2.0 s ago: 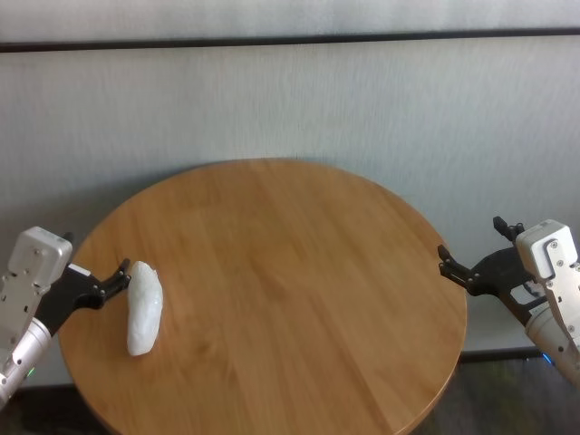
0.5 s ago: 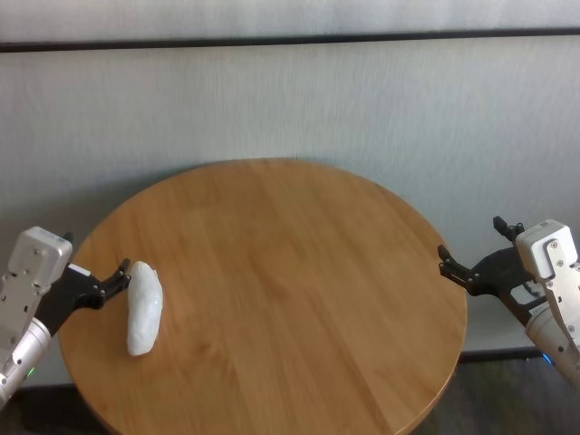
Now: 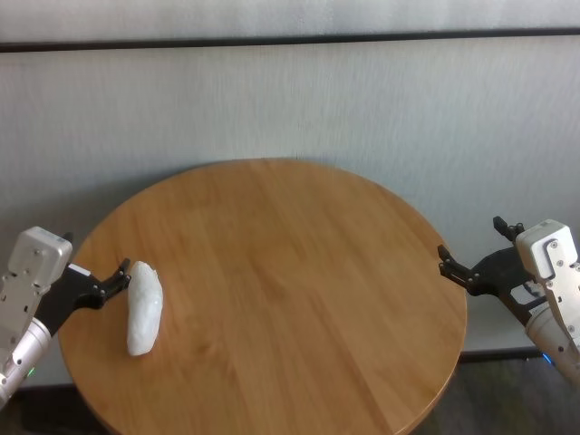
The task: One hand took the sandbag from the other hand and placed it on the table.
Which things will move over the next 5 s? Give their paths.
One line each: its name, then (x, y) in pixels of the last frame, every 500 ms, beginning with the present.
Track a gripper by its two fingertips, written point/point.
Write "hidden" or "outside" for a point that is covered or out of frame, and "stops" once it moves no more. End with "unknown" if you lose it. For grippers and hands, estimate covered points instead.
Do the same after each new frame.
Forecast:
robot's left gripper: (69, 226)/(122, 252) (69, 226)/(122, 252) (71, 229)/(125, 254) (74, 242)/(128, 261) (83, 261)/(137, 276) (85, 277)/(140, 290) (93, 291)/(147, 302) (100, 291)/(153, 303) (107, 290)/(159, 303) (112, 294)/(163, 307) (115, 297)/(165, 311)

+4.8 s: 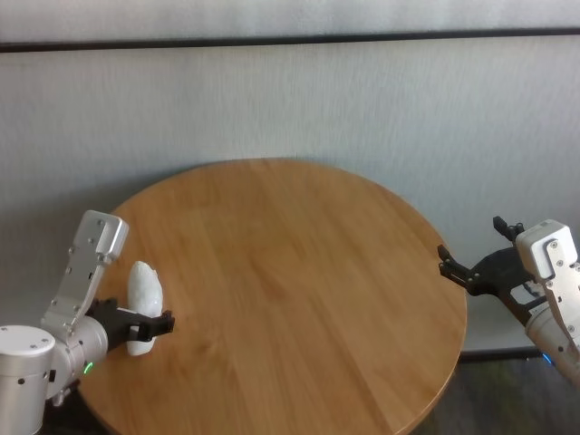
robot's left gripper: (113, 296)/(164, 309) (116, 299)/(166, 312) (116, 301)/(165, 315) (110, 296)/(159, 313) (108, 290)/(157, 309) (112, 293)/(154, 308) (118, 296)/(148, 306) stops

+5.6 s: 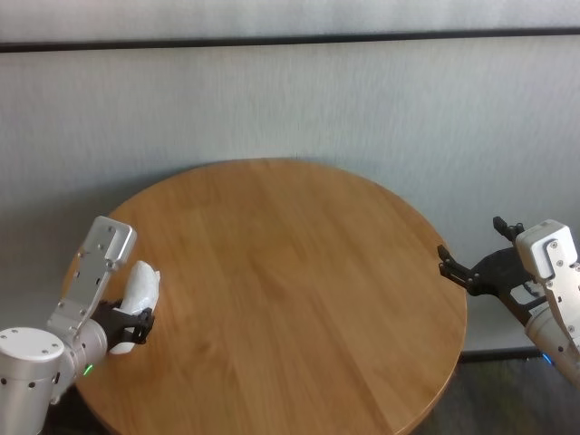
white sandbag: (137, 307) (137, 307) (137, 307) (137, 307) (137, 307) (136, 305) (136, 302) (131, 284) (147, 258) (190, 238) (235, 219)
robot's left gripper: (123, 298)/(144, 305) (123, 298)/(144, 305) (123, 298)/(144, 305) (123, 298)/(144, 305) (123, 298)/(144, 305) (123, 298)/(144, 305) (121, 292)/(142, 300) (119, 275)/(140, 284) (135, 251)/(155, 263) (174, 229)/(193, 243) (219, 210)/(237, 228)

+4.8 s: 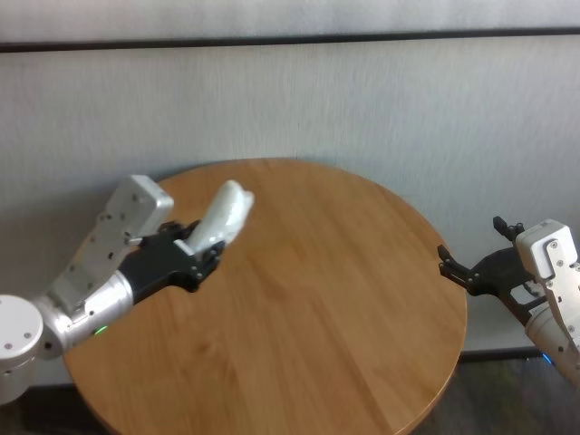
white sandbag: (217, 226) (256, 212) (293, 201) (303, 202) (314, 203) stops
robot's left gripper: (201, 217)/(220, 234) (244, 202)/(262, 220) (274, 194)/(291, 214) (292, 195)/(309, 216) (302, 196)/(319, 217) stops
robot's right gripper: (438, 249)/(488, 223) (438, 249)/(488, 223) (438, 249)/(488, 223) (438, 249)/(488, 223) (438, 249)/(488, 223) (438, 249)/(488, 223) (438, 249)/(488, 223) (438, 249)/(488, 223) (438, 249)/(488, 223) (435, 250)/(485, 223) (423, 251)/(472, 223)

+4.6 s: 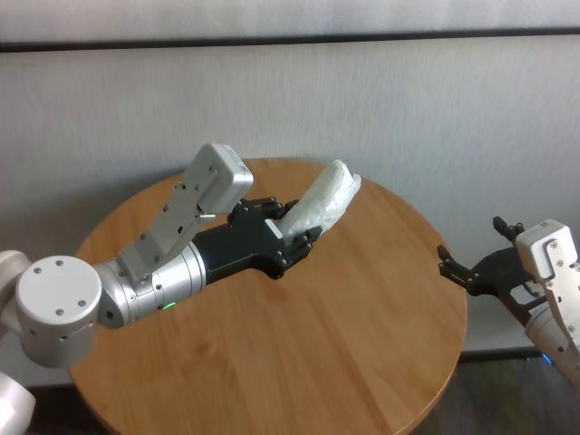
robot's right gripper: (433, 250)/(483, 224) (420, 251)/(470, 222) (421, 235)/(472, 211) (425, 216)/(472, 206) (413, 203)/(453, 205) (396, 198)/(431, 209) (385, 186)/(417, 202) (370, 176)/(400, 194) (358, 177)/(388, 195) (348, 179)/(379, 195) (339, 182)/(370, 198)

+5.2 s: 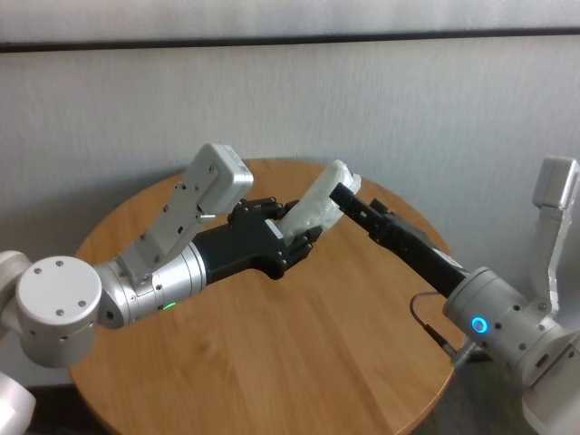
robot's right gripper: (335, 184)/(366, 199) (326, 184)/(357, 201) (320, 181)/(350, 199) (314, 181)/(344, 199) (308, 181)/(338, 199) (304, 181)/(335, 200) (304, 182)/(333, 199) (307, 183)/(329, 197) stops

